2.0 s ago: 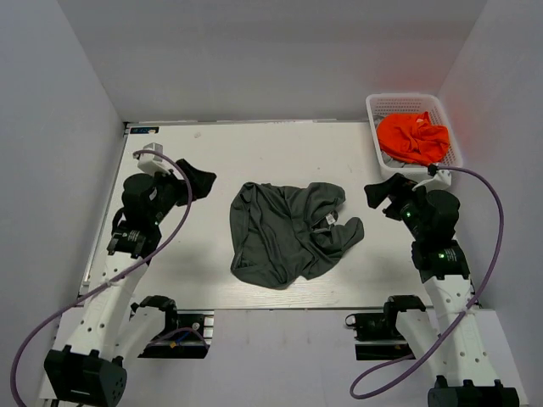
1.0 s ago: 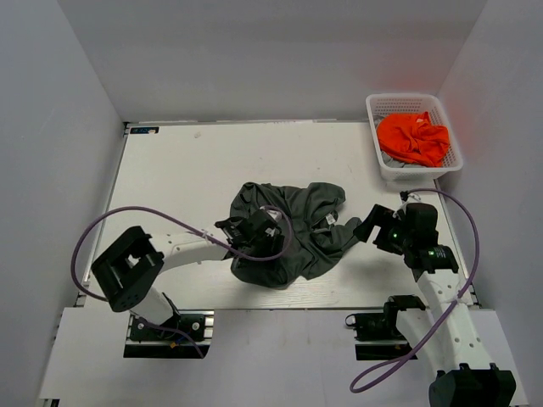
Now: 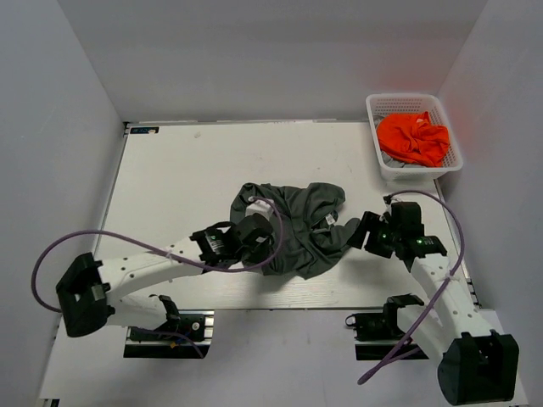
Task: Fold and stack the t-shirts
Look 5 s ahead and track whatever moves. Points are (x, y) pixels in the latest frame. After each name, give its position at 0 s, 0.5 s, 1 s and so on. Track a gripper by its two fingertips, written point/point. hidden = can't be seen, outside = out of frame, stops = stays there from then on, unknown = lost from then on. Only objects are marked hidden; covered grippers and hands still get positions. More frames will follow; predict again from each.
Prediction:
dark green t-shirt: (288, 228) (287, 229) (287, 218) (295, 202) (320, 191) (319, 208) (297, 219) (288, 178) (286, 165) (303, 202) (301, 230)
robot's left gripper: (268, 251)/(268, 251) (259, 249)/(259, 249) (250, 225)/(250, 225) (212, 170)/(212, 170) (193, 150)/(193, 150) (187, 124)/(187, 124) (220, 156)/(220, 156) (197, 134)/(197, 134) (144, 115)/(144, 115) (117, 128)/(117, 128) (144, 136)/(144, 136)
robot's right gripper: (348, 242)/(365, 247) (338, 250)/(346, 252) (351, 214)/(351, 214) (392, 155)/(392, 155) (451, 123)/(451, 123) (431, 106)/(431, 106) (345, 145)/(345, 145) (355, 112)/(355, 112) (401, 96)/(401, 96) (472, 126)/(472, 126) (428, 129)/(428, 129)

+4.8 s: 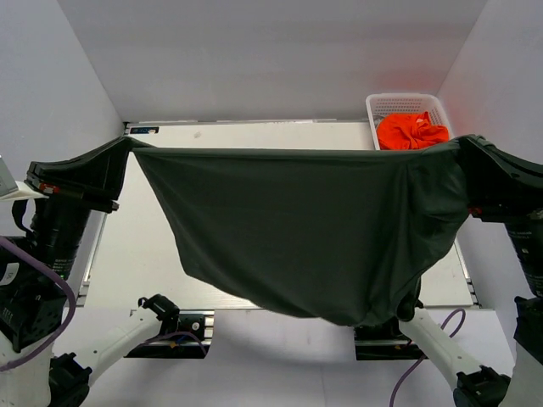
dark green t-shirt: (312, 224) (285, 238) (281, 225) (279, 202) (277, 195) (277, 195) (277, 195) (279, 189) (281, 182) (284, 192) (285, 198)
robot's left gripper: (126, 133)/(126, 133) (187, 145)/(187, 145) (205, 158)/(205, 158) (190, 137)/(207, 128) (178, 163)/(201, 151) (179, 241)/(200, 224) (192, 248)/(204, 238) (209, 230)/(209, 230) (203, 213)/(203, 213) (196, 208)/(196, 208) (197, 194)/(197, 194)
robot's right gripper: (466, 130)/(466, 130) (371, 144)/(371, 144) (339, 154)/(339, 154) (323, 123)/(326, 123) (321, 149)/(346, 148) (332, 226)/(355, 231) (323, 255)/(342, 259) (332, 248)/(332, 248) (348, 218)/(348, 218) (368, 211)/(368, 211) (364, 195)/(364, 195)

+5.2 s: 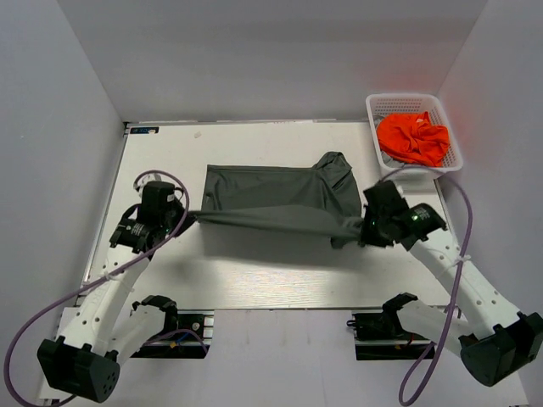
dark green t-shirt: (285, 199) (285, 223) (285, 217) (286, 202) (283, 181) stops
robot's left gripper: (193, 218)/(193, 218) (177, 240)/(200, 222) (207, 224)/(228, 210) (220, 190)/(240, 178) (198, 184)/(219, 171) (198, 232)/(220, 218) (205, 231)/(225, 217) (206, 225)/(227, 212) stops
robot's right gripper: (364, 241)/(364, 241) (342, 237)/(370, 243) (331, 229)/(357, 233) (325, 201)/(349, 204) (331, 182)/(356, 185) (345, 234)/(367, 239) (351, 237)/(352, 237) (343, 220)/(343, 220) (334, 237)/(338, 238) (320, 229)/(329, 229) (326, 227)/(326, 227)

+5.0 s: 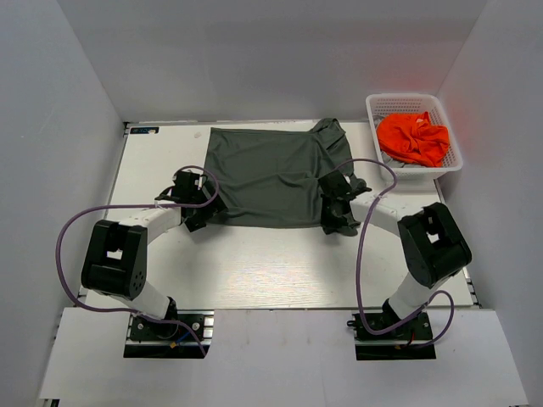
dark green t-shirt: (283, 178) (290, 196) (293, 201) (293, 201) (293, 201) (287, 200) (281, 195) stops
robot's left gripper: (205, 224)/(225, 210) (203, 224)/(224, 210) (198, 228)/(220, 214) (220, 201)/(241, 190) (222, 213)/(244, 202) (211, 212)/(234, 201) (205, 209)/(228, 199) (206, 192)/(231, 184) (279, 229)/(301, 234) (304, 253)/(323, 261) (313, 246)/(323, 249)
robot's right gripper: (326, 226)/(326, 226) (330, 236)/(330, 236) (324, 248)/(346, 248) (349, 217)/(376, 221) (353, 213)/(369, 216) (354, 215)/(354, 215) (344, 181)/(345, 181) (338, 184)/(363, 189) (343, 248)/(364, 255) (339, 251)/(353, 255) (341, 249)/(347, 251)

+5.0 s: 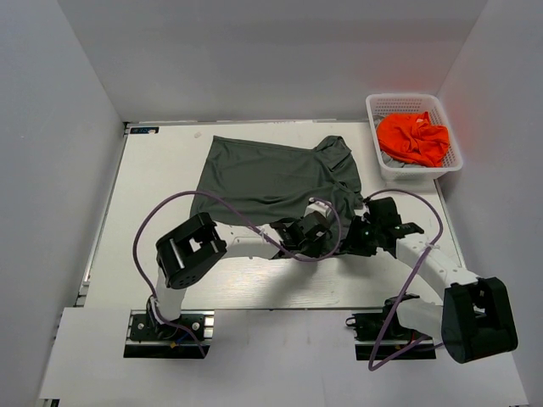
dark green t-shirt: (281, 192) (281, 192) (279, 200) (278, 204) (280, 202) (282, 198) (281, 196) (281, 196) (284, 198) (287, 203) (288, 204)
robot's left gripper: (313, 246)/(323, 249) (312, 245)/(312, 245) (312, 256)/(313, 256) (275, 269)/(299, 280) (261, 231)/(288, 234) (238, 220)/(263, 217) (241, 217)/(265, 213) (234, 222)/(259, 219) (227, 235)/(251, 231) (222, 235)/(247, 230) (221, 214)/(247, 207)
robot's right gripper: (341, 249)/(347, 250) (345, 240)/(345, 240) (357, 252)/(368, 256) (347, 263)/(361, 267) (330, 244)/(352, 251) (335, 213)/(356, 223) (344, 218)/(367, 227) (339, 242)/(356, 249) (351, 249)/(351, 249) (349, 261)/(373, 274) (346, 220)/(369, 230)

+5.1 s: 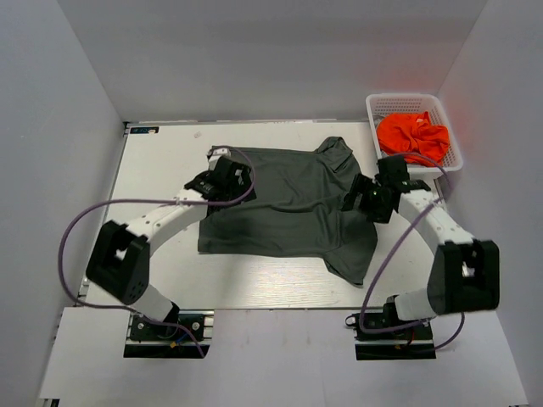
dark green t-shirt: (288, 204) (288, 202) (287, 186) (279, 181) stops
robot's left gripper: (224, 202)/(249, 194) (220, 181)/(243, 174) (209, 171)/(230, 162) (208, 162)/(230, 156) (212, 184)/(235, 176) (215, 192)/(236, 183) (211, 193)/(233, 183) (210, 193)/(232, 184) (210, 188)/(233, 181) (213, 173)/(235, 166) (209, 167)/(231, 161)
robot's right gripper: (343, 209)/(366, 218) (333, 173)/(354, 180) (330, 157)/(352, 159) (320, 155)/(341, 149) (326, 181)/(350, 182) (337, 195)/(361, 199) (352, 202)/(376, 209) (362, 205)/(386, 214) (333, 172)/(357, 176) (334, 177)/(357, 179) (339, 161)/(362, 163)

